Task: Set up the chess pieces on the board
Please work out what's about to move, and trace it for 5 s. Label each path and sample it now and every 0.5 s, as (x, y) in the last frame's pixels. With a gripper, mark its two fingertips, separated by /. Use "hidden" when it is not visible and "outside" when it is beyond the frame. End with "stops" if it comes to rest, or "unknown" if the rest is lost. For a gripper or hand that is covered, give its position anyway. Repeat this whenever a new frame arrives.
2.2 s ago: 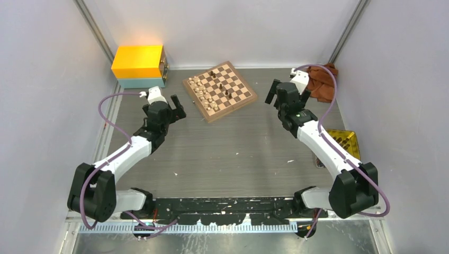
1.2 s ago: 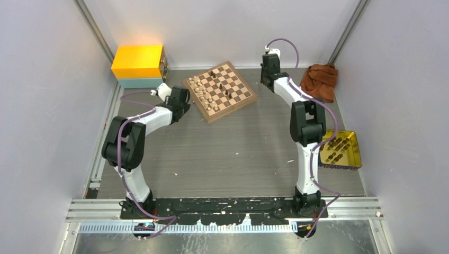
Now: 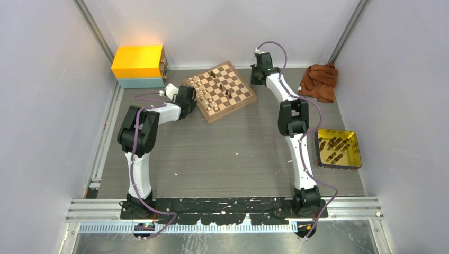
wooden chessboard: (220, 91) (219, 91) (215, 93) (212, 96) stops
robot's left gripper: (192, 105)/(192, 104) (192, 105)/(192, 104) (189, 110)/(189, 110) (184, 117)/(184, 117) (183, 119)/(184, 119) (179, 121)/(184, 116) (168, 119)/(175, 112) (166, 118)/(173, 108) (167, 114)/(174, 105) stops
robot's right gripper: (252, 83)/(252, 83) (248, 86)/(248, 86) (246, 93)/(246, 93) (243, 101)/(243, 101) (244, 105)/(244, 105) (242, 106)/(245, 106) (239, 90)/(243, 90) (231, 89)/(236, 89) (222, 91)/(228, 90) (220, 93)/(226, 91) (223, 97)/(229, 95)

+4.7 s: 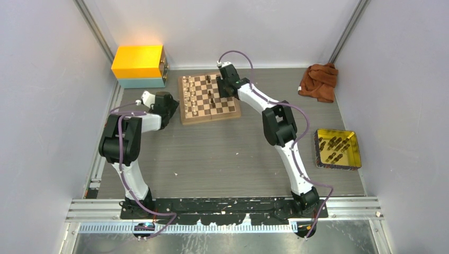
robot's left gripper: (170, 113)/(176, 103) (170, 113)/(175, 103) (171, 112)/(176, 103) (166, 103)/(172, 93) (167, 92)/(174, 82) (172, 90)/(177, 81) (175, 89)/(177, 83) stops
robot's right gripper: (222, 96)/(228, 94) (223, 96)/(230, 95) (231, 96)/(238, 94) (235, 88)/(244, 87) (236, 85)/(246, 85) (233, 82)/(242, 83) (231, 82)/(238, 83) (231, 83)/(236, 84) (232, 86)/(238, 86) (232, 85)/(239, 86) (225, 84)/(231, 84)

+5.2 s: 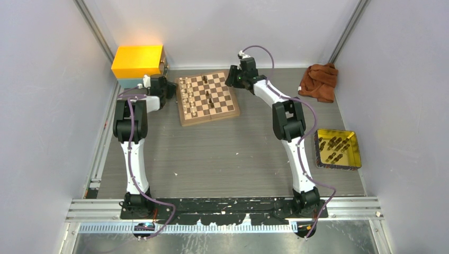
wooden chessboard: (208, 98) (208, 98) (208, 98) (207, 98) (206, 99) (207, 103) (208, 106) (211, 111) (213, 118) (216, 124) (217, 126)
dark chess pawn: (204, 78) (204, 78) (204, 78) (204, 78) (204, 79) (206, 82) (208, 86) (211, 90) (215, 97) (218, 103) (218, 104)
robot's left gripper: (176, 89)/(177, 86) (176, 89)/(177, 86) (176, 89)/(177, 86) (176, 90)/(178, 87) (176, 92)/(178, 89) (177, 94)/(178, 91) (179, 97)/(180, 94) (182, 102)/(183, 99) (184, 107)/(186, 104) (187, 113)/(189, 111) (187, 116)/(189, 113)
robot's right gripper: (225, 83)/(232, 84) (225, 85)/(232, 86) (226, 87)/(231, 88) (227, 87)/(231, 88) (228, 89)/(231, 90) (230, 92)/(232, 93) (232, 97)/(234, 97) (236, 102)/(238, 102) (239, 110)/(242, 111) (243, 117)/(245, 118) (243, 117)/(246, 117)

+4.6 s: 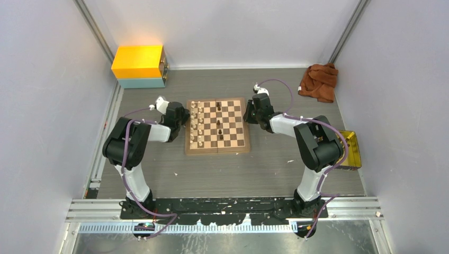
robot's left gripper: (187, 114)/(189, 112) (187, 116)/(189, 113) (187, 116)/(190, 113) (185, 117)/(188, 114) (183, 117)/(186, 113) (183, 117)/(186, 113) (177, 122)/(183, 115) (173, 127)/(179, 118) (177, 123)/(182, 114) stops
robot's right gripper: (243, 117)/(246, 118) (244, 117)/(246, 118) (244, 119)/(246, 119) (241, 120)/(245, 121) (238, 122)/(244, 122) (244, 105)/(250, 105) (261, 102)/(269, 103) (306, 121)/(315, 126) (321, 127)/(327, 133) stops

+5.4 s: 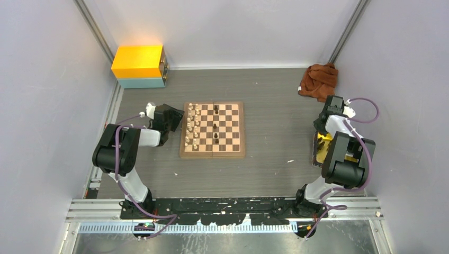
yellow tin of dark chess pieces: (336, 149) (322, 134) (294, 116) (282, 112) (272, 109) (270, 105) (272, 104) stops
robot's right gripper: (318, 130)/(319, 131) (301, 117)/(302, 118) (270, 109)/(272, 110) (254, 116)/(255, 116) (251, 116)/(252, 115) (249, 107)/(250, 107) (251, 99)/(252, 99) (254, 96)/(255, 97) (253, 96)/(259, 97) (256, 89)/(262, 90) (246, 85)/(252, 85)

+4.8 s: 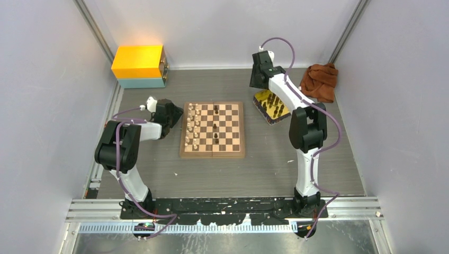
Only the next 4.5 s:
dark chess pawn: (216, 107) (216, 107) (216, 107) (216, 107) (216, 107) (216, 107) (216, 107) (217, 107) (221, 106) (227, 105)
robot's left gripper: (175, 118)/(181, 110) (174, 119)/(180, 111) (169, 121)/(174, 112) (165, 122)/(171, 113) (156, 122)/(168, 108) (154, 120)/(167, 106) (155, 120)/(168, 107) stops
robot's right gripper: (253, 85)/(260, 86) (227, 90)/(233, 89) (219, 101)/(225, 100) (216, 104)/(222, 102) (213, 105)/(219, 103) (213, 107)/(219, 105) (213, 107)/(217, 106) (214, 105)/(216, 105) (222, 103)/(223, 103) (228, 102)/(230, 102)

